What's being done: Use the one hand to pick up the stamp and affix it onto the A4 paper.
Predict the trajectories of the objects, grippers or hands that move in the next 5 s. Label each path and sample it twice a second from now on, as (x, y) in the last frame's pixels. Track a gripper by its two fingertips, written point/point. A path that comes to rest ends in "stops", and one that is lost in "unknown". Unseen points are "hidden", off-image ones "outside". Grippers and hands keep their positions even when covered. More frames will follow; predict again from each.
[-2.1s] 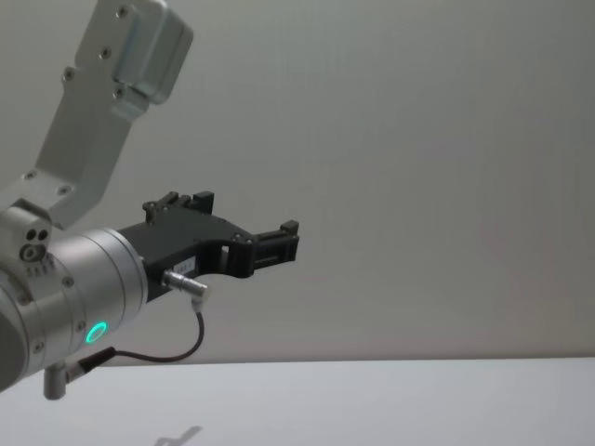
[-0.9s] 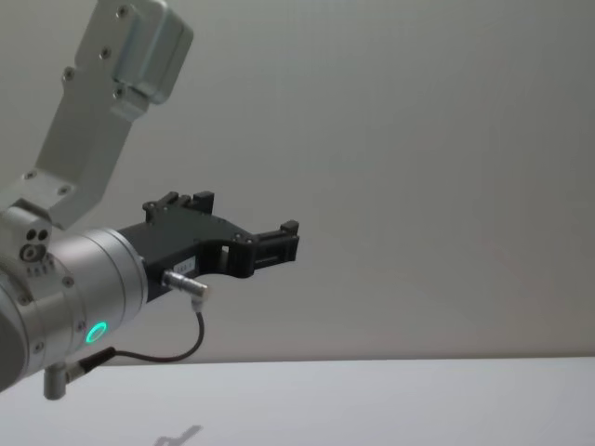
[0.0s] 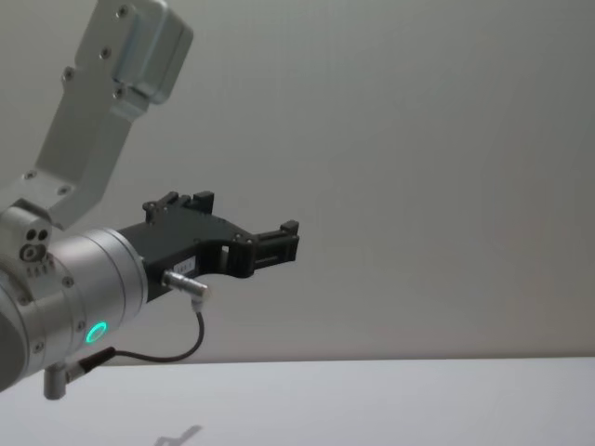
brown wooden stamp: hidden hidden hidden (561, 400) (522, 415) (492, 440) (474, 444) hidden hidden hidden (488, 390)
right gripper: outside outside outside (545, 396)/(573, 387) (505, 413)/(532, 402) (474, 441)/(502, 430) outside outside outside outside (472, 385)/(500, 377)

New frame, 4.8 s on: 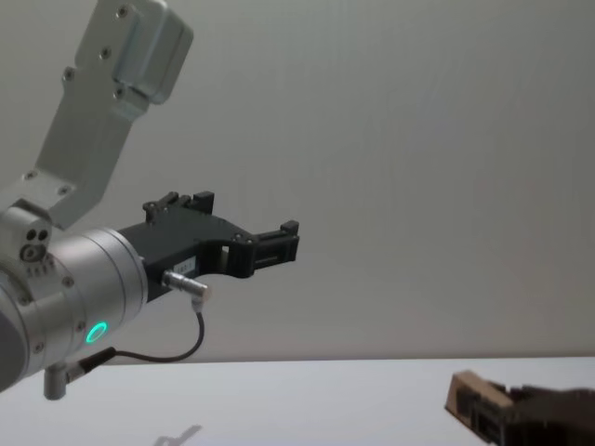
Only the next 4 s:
brown wooden stamp: (478, 404) (503, 369) (562, 373) (593, 404) hidden hidden hidden hidden hidden
right gripper: (462, 400)/(490, 391) (488, 364)/(516, 356) (549, 368)/(577, 358) outside outside outside outside outside outside

